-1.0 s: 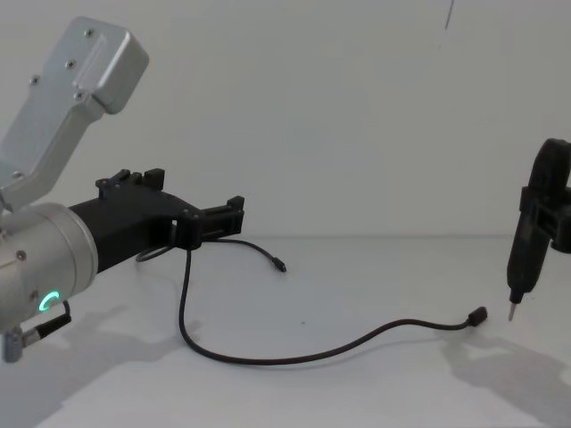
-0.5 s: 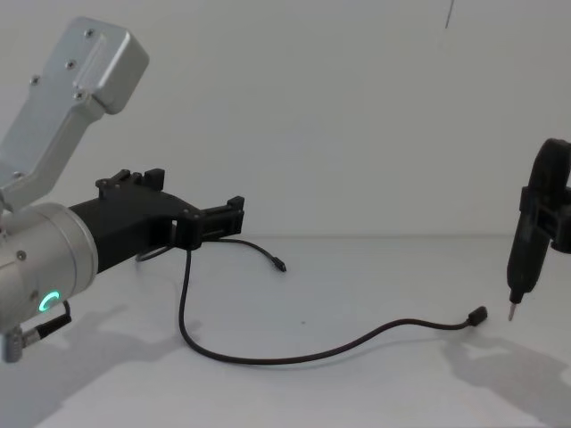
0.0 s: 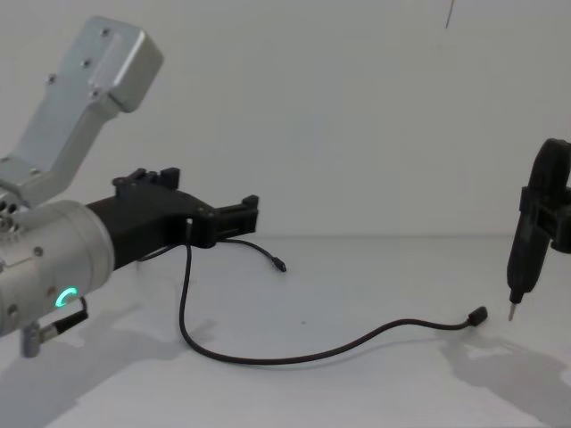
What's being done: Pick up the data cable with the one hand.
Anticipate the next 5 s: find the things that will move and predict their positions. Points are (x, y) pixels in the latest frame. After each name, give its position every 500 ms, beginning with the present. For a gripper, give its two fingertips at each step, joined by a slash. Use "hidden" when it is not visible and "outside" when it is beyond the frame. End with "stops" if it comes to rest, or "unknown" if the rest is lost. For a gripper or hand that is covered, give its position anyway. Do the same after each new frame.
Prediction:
black data cable: (285, 319) (285, 319) (285, 319) (285, 319) (285, 319) (285, 319) (285, 319) (285, 319) (284, 318) (281, 314) (271, 304)
robot's left gripper: (180, 170)/(254, 200) (258, 174)/(328, 206) (345, 190)/(412, 231) (394, 237)/(453, 289) (386, 268)/(442, 321) (387, 293)/(443, 345) (375, 289)/(431, 336) (373, 303)/(422, 342) (387, 318)/(409, 336) (392, 325)/(396, 329) (383, 285)/(387, 288)

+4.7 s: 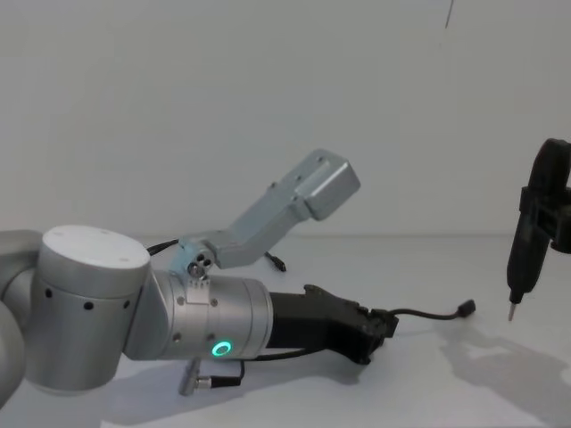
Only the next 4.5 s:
black data cable: (280, 313) (266, 298) (251, 283) (236, 276) (220, 280) stops
black test pen: (537, 223) (537, 223) (537, 223) (537, 215) (535, 196) (520, 163) (496, 165) (475, 174) (467, 173) (462, 172)
robot's left gripper: (391, 317)/(395, 320) (375, 266)/(379, 269) (342, 246)/(345, 250) (307, 261)/(310, 265) (297, 267)/(300, 271) (294, 269)/(297, 273) stops
robot's right gripper: (526, 197)/(549, 194) (526, 197)/(549, 194) (526, 197)/(549, 194) (526, 197)/(549, 194) (524, 170)/(547, 168) (511, 133)/(534, 133) (488, 140)/(509, 142) (462, 149)/(483, 151) (455, 145)/(476, 148) (452, 146)/(473, 148)

